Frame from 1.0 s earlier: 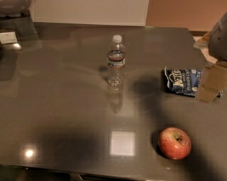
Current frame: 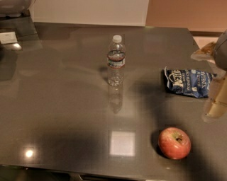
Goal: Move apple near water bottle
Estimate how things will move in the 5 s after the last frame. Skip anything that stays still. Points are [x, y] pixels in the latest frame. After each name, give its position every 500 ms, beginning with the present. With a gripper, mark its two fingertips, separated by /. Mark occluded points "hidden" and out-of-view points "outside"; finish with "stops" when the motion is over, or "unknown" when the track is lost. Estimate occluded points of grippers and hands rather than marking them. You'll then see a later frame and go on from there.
red apple: [175, 143] [175, 143] [175, 143] [175, 143] [175, 143] [176, 145] [172, 133] [157, 113] [145, 99] [138, 88] [134, 84]
robot gripper: [192, 57]/[208, 120] [182, 76]/[207, 146] [172, 93]/[204, 167] [165, 107]/[199, 179] [162, 118]/[192, 178] [164, 126]/[184, 167] [161, 117]/[176, 150] [150, 99]/[158, 128] [141, 87]/[143, 112] [136, 78]/[134, 99] [133, 75]/[130, 94]

